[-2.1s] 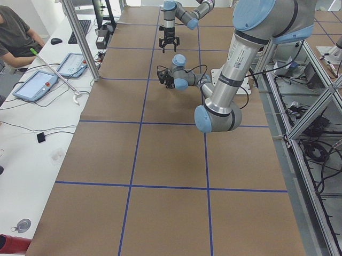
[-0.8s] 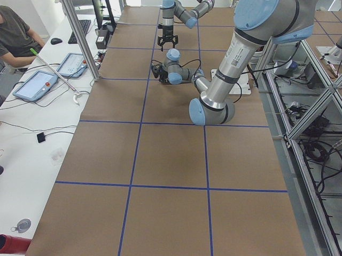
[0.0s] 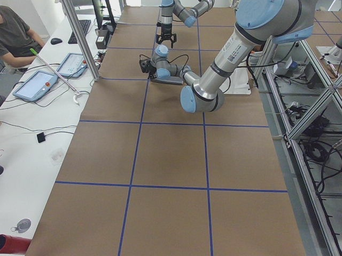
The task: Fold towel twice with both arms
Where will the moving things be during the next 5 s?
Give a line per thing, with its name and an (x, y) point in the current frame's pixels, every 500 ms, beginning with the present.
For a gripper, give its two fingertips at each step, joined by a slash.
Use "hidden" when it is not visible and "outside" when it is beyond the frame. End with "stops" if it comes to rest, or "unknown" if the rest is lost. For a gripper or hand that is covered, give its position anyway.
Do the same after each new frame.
robot's left gripper: (149, 78)/(147, 75) (155, 83)/(152, 74) (165, 84)/(162, 77) (174, 84)/(172, 81) (178, 84)/(177, 81) (180, 85)/(179, 82) (181, 85)/(180, 82) (182, 85)/(181, 82) (183, 85)/(182, 83) (183, 81)/(183, 81) (181, 77)/(181, 77)
robot's right gripper: (161, 51)/(172, 50) (160, 50)/(171, 49) (159, 48)/(170, 48) (158, 48)/(168, 47) (157, 47)/(168, 47) (157, 46)/(168, 46) (156, 46)/(167, 46) stops

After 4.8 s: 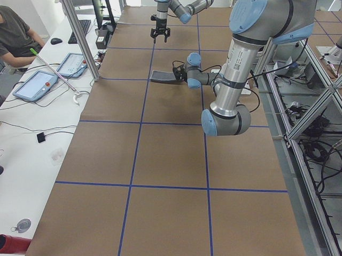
gray towel: (167, 77) (165, 77) (162, 76) (160, 76) (158, 75) stops
robot's left gripper: (183, 79)/(183, 79) (178, 74)/(178, 74) (167, 70)/(167, 70) (155, 70)/(155, 70) (151, 70)/(151, 70) (150, 74)/(150, 74) (152, 78)/(149, 71) (156, 74)/(152, 66) (161, 78)/(157, 70) (163, 80)/(159, 73) (164, 78)/(160, 70)

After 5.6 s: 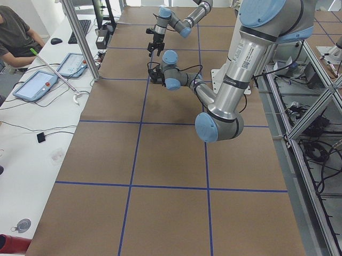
robot's right gripper: (150, 57)/(158, 57) (154, 65)/(157, 62) (151, 71)/(152, 68) (152, 71)/(152, 69) (153, 71)/(152, 69) stops

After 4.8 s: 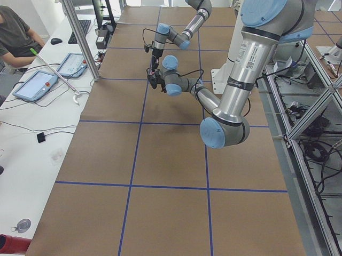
robot's left gripper: (162, 91)/(158, 83) (162, 91)/(158, 82) (162, 90)/(158, 82) (162, 90)/(158, 82) (162, 90)/(158, 82) (162, 90)/(158, 82) (162, 90)/(158, 81) (163, 89)/(158, 80) (160, 84)/(156, 75) (156, 76)/(151, 67) (158, 74)/(154, 66)

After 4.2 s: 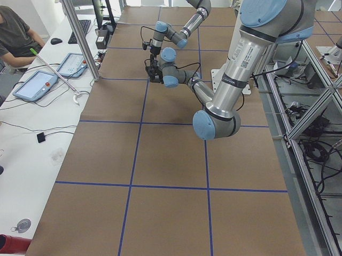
robot's right gripper: (151, 69)/(151, 69) (151, 69)/(151, 69) (151, 69)/(151, 69) (151, 69)/(151, 69) (151, 69)/(151, 69) (151, 69)/(151, 69) (151, 69)/(151, 69) (152, 69)/(152, 69) (152, 69)/(152, 69) (151, 68)/(151, 67) (155, 56)/(154, 53)

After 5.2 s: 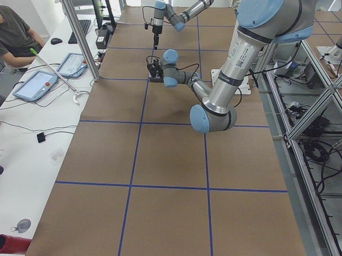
robot's left gripper: (158, 76)/(155, 70) (151, 88)/(147, 79) (148, 119)/(146, 105) (144, 155)/(148, 140) (149, 167)/(153, 150) (148, 166)/(150, 149) (147, 166)/(148, 149) (147, 163)/(149, 146) (143, 167)/(146, 149) (143, 174)/(145, 156) (143, 176)/(145, 157)
robot's right gripper: (156, 50)/(156, 47) (158, 37)/(159, 34) (158, 25)/(159, 21) (160, 15)/(159, 10) (163, 14)/(163, 10) stops

